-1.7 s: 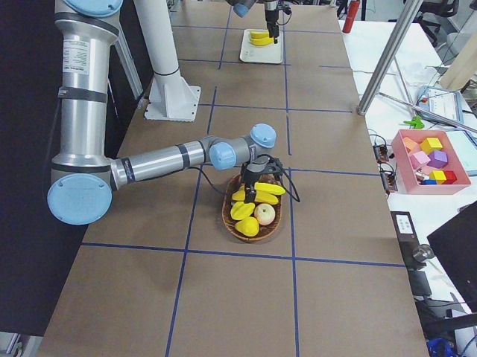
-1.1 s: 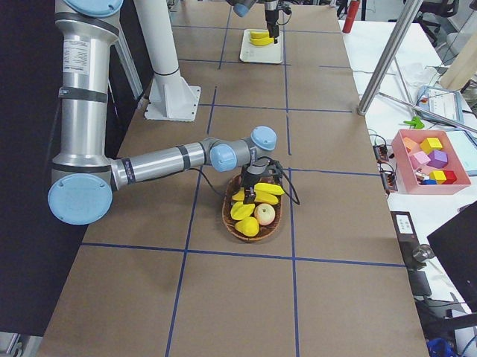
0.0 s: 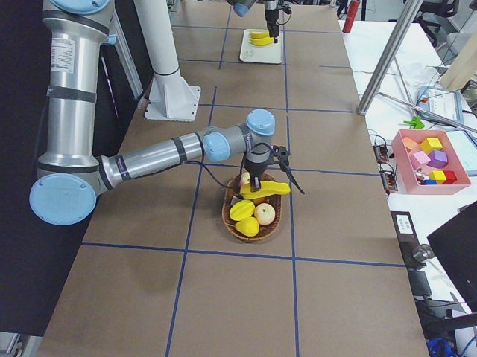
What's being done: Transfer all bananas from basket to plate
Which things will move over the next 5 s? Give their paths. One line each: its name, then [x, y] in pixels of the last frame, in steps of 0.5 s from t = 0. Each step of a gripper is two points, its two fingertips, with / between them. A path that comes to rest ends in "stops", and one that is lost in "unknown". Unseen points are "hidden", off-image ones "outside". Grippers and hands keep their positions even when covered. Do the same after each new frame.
yellow banana: [263, 190] [269, 153] [275, 116] [275, 91] [270, 81] [265, 75] [260, 68] [261, 65] [264, 63] [267, 61] [271, 48]
robot's left gripper: [270, 38]/[275, 44] [270, 38]/[275, 43] [271, 38]/[276, 43] [272, 43]/[277, 43] [271, 51]/[277, 46] [270, 59]/[276, 53] [264, 69]/[270, 64] [263, 72]/[267, 68] [264, 71]/[266, 69] [271, 67]/[274, 66] [279, 52]/[281, 53]
robot's right gripper: [254, 181]/[255, 189] [267, 158]/[269, 167] [272, 111]/[272, 118] [260, 85]/[261, 93] [249, 69]/[250, 77] [243, 66]/[244, 73] [243, 64]/[243, 71] [243, 64]/[243, 71] [244, 60]/[244, 73] [247, 58]/[247, 76] [257, 77]/[259, 94]

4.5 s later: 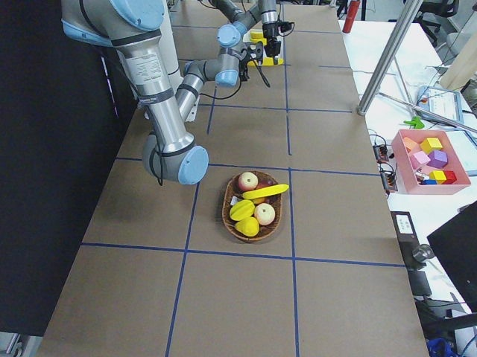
yellow banana: [267, 61] [271, 47] [269, 46] [265, 47] [261, 48] stops
robot's left gripper: [273, 66]/[275, 65] [278, 51]/[281, 52] [270, 44]/[272, 46] [268, 45]/[270, 47] [266, 42]/[270, 48] [265, 42]/[270, 47] [265, 42]/[271, 47] stops
robot's right gripper: [247, 58]/[247, 77] [258, 79]/[260, 95] [265, 96]/[270, 111] [266, 101]/[270, 116] [266, 108]/[269, 124] [263, 127]/[266, 145] [259, 142]/[262, 161] [262, 168]/[266, 189] [260, 175]/[264, 195] [258, 179]/[261, 199] [257, 181]/[261, 201]

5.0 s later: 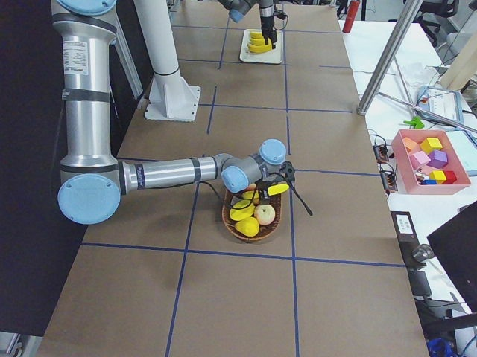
yellow banana: [266, 191] [266, 191] [266, 191] [271, 169] [277, 147] [280, 125] [274, 104] [268, 82] [263, 69] [260, 70] [258, 71]
robot's left gripper: [266, 46]/[273, 49] [266, 46]/[273, 50] [267, 46]/[273, 50] [266, 45]/[273, 49] [266, 45]/[273, 49] [267, 46]/[273, 50] [271, 48]/[278, 50] [264, 55]/[270, 50] [259, 65]/[265, 60] [261, 70]/[268, 65] [259, 72]/[265, 68]
robot's right gripper: [257, 181]/[261, 201] [257, 184]/[260, 199] [256, 186]/[258, 199] [259, 186]/[260, 193] [267, 162]/[269, 171] [271, 125]/[272, 132] [262, 87]/[263, 94] [252, 69]/[252, 76] [249, 68]/[249, 75] [245, 68]/[245, 75] [244, 70]/[244, 76]

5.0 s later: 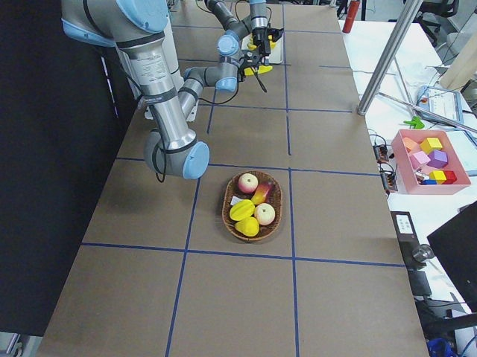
yellow banana: [258, 71] [259, 70] [259, 70] [264, 62] [270, 51] [271, 44] [268, 42] [265, 41] [263, 47] [261, 52] [261, 53]
robot's left gripper: [259, 72]/[265, 68] [258, 74]/[261, 72] [259, 74]/[262, 72] [271, 66]/[273, 65] [277, 53]/[279, 53] [274, 46]/[275, 49] [267, 45]/[268, 48] [263, 46]/[266, 53] [267, 37]/[268, 46] [275, 11]/[274, 19] outside
robot's right gripper: [244, 70]/[244, 76] [244, 70]/[244, 76] [243, 64]/[244, 79] [247, 57]/[247, 76] [259, 66]/[259, 85] [263, 86]/[265, 103] [263, 92]/[266, 109] [266, 98]/[269, 114] [272, 119]/[278, 135] [277, 153]/[286, 173] [269, 186]/[277, 210]

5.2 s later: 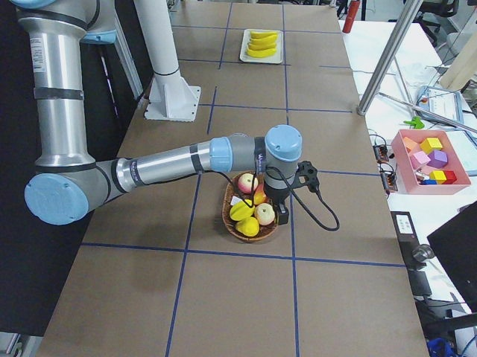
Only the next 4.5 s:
robot's right gripper: [270, 195]/[278, 220] [268, 211]/[274, 237] [266, 220]/[268, 247] [261, 231]/[261, 259] [257, 236]/[256, 265] stops

